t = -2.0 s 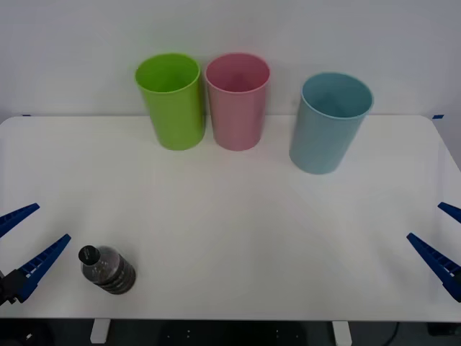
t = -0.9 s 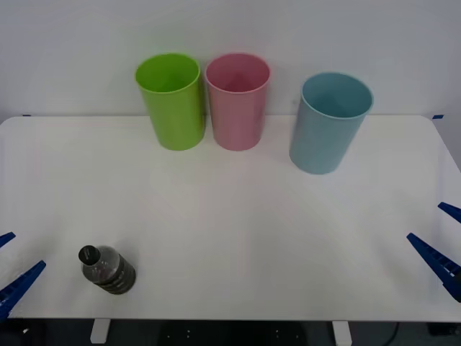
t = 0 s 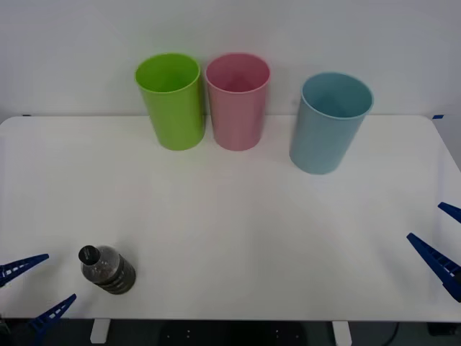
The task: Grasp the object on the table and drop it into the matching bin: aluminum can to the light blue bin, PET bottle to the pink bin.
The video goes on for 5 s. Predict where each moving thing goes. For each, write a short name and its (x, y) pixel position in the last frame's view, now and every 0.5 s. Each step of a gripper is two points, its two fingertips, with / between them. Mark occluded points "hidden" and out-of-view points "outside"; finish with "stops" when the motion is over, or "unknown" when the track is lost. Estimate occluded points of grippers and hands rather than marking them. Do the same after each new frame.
PET bottle with black cap: (108, 270) (108, 270) (108, 270) (108, 270) (108, 270) (106, 269) (101, 265) (93, 253) (99, 222) (115, 182) (124, 140)
robot's left gripper: (70, 293)/(44, 257) (93, 297)/(69, 261) (109, 290)/(85, 254) (124, 283)/(99, 249) (133, 278)/(108, 244) (129, 271)/(113, 249) (121, 261)/(115, 254) (111, 248)/(105, 242) (111, 216)/(104, 211) (137, 176)/(130, 171) (152, 136)/(145, 133)

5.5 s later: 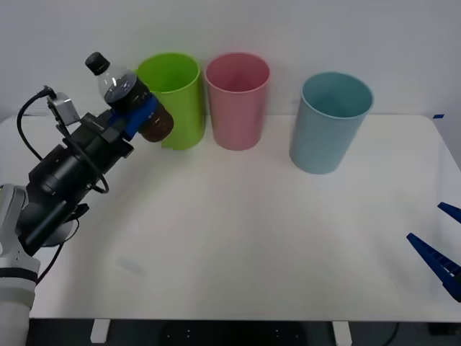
PET bottle with black cap: (132, 100) (124, 61) (149, 28) (198, 12) (232, 16) (233, 45) (234, 74) (235, 95) (235, 97) (235, 100) (235, 101)
robot's left gripper: (149, 93)/(142, 91) (134, 51)/(126, 50) (163, 21)/(155, 21) (214, 4)/(205, 4) outside outside (263, 1)/outside (252, 10)/(209, 9) (222, 28)/(183, 25) (176, 53)/(141, 47) (119, 86)/(83, 76)

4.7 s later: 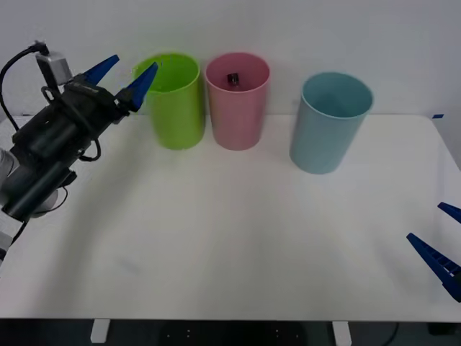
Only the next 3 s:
robot's left gripper: (149, 66)/(114, 59) (97, 106)/(61, 92) (56, 154)/(25, 133) (37, 195)/(6, 171) (28, 231)/outside (17, 249)/outside (11, 263)/outside

